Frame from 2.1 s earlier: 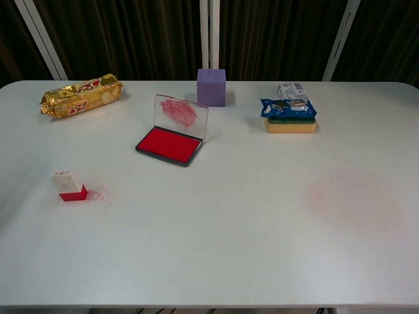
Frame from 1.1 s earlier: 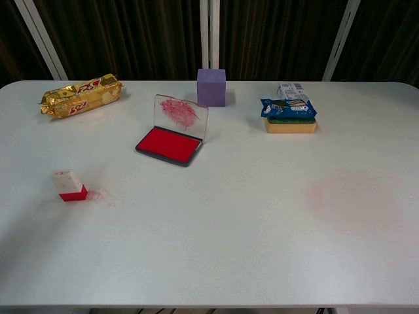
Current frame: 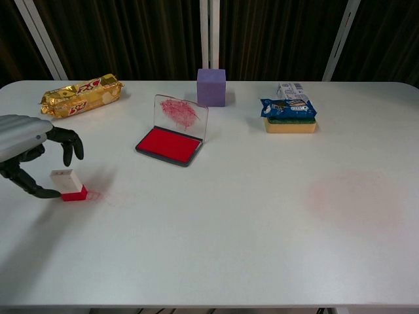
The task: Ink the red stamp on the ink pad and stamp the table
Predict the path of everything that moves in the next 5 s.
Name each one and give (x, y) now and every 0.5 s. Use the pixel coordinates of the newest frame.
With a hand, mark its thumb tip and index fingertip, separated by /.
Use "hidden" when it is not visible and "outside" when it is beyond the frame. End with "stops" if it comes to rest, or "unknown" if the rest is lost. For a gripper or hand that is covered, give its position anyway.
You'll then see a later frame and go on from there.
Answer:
white and red stamp: (69, 186) (70, 184) (69, 183) (71, 181) (95, 144) (143, 122) (165, 128) (166, 134) (162, 132) (138, 131) (101, 151)
black and silver robot hand: (60, 194)/(81, 158) (68, 184)/(81, 163) (69, 186)/(76, 171) (72, 185)/(73, 171) (95, 147)/(96, 133) (143, 123)/(146, 109) (166, 129)/(169, 116) (167, 137)/(168, 124) (163, 135)/(165, 121) (137, 133)/(142, 118) (100, 153)/(106, 138)

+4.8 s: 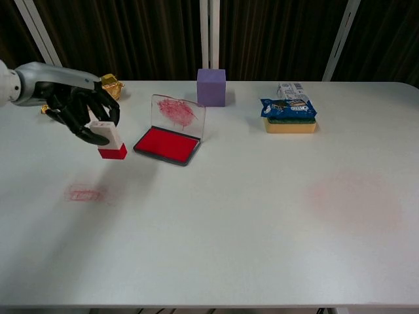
white and red stamp: (109, 140) (89, 168) (77, 187) (78, 189) (78, 191) (78, 191) (81, 189) stops
black and silver robot hand: (108, 142)/(115, 126) (88, 171)/(93, 156) (77, 190)/(81, 176) (76, 192)/(81, 177) (75, 193)/(81, 178) (74, 193)/(81, 179) (74, 190)/(83, 180) (75, 184)/(88, 180) (73, 183)/(88, 182) (70, 181)/(93, 174) (41, 133)/(70, 112)

